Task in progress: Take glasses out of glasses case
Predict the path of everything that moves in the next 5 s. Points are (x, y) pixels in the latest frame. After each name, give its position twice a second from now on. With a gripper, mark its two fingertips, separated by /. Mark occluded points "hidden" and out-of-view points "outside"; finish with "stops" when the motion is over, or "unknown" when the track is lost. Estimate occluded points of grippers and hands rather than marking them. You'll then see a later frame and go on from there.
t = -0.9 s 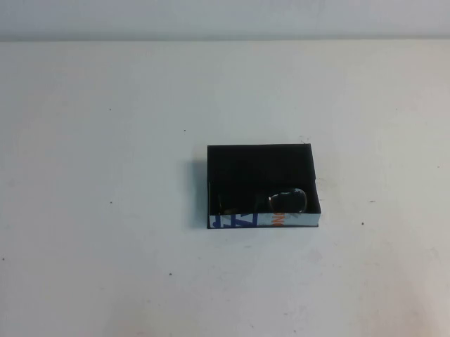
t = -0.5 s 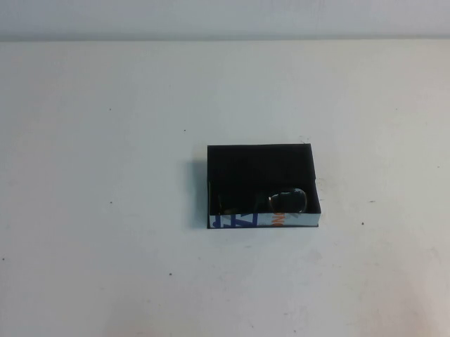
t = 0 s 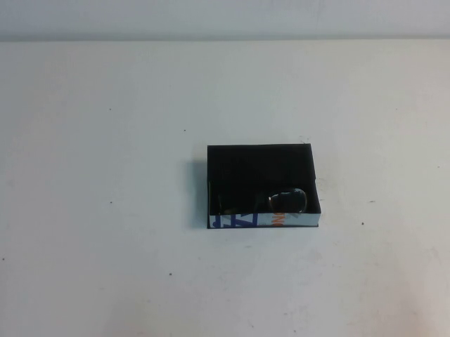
dark-framed glasses: (263, 202) (263, 202) (263, 202) (263, 204) (265, 211) (265, 210) (266, 208) (267, 200) (301, 176) (405, 199) (401, 215)
black glasses case with printed side: (263, 186) (263, 186) (263, 186) (263, 188) (265, 195) (265, 194) (265, 193) (265, 192) (262, 188) (260, 181) (260, 181)
robot's right gripper: outside outside outside (409, 173)/(409, 173) (301, 186)/(300, 174) (263, 195)/(262, 172) (267, 198)/(267, 178) (264, 200)/(264, 186) (293, 139)/(293, 138) (425, 198)/(427, 198) (409, 212)/(414, 212)

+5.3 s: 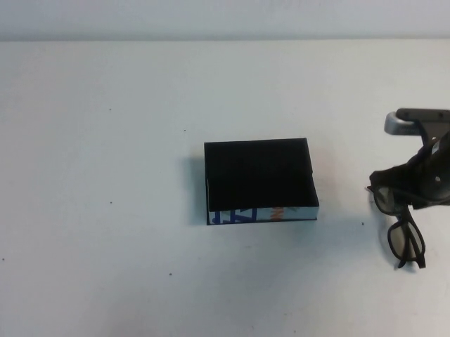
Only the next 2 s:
robot's right gripper: (401, 201)/(424, 202) outside outside outside outside

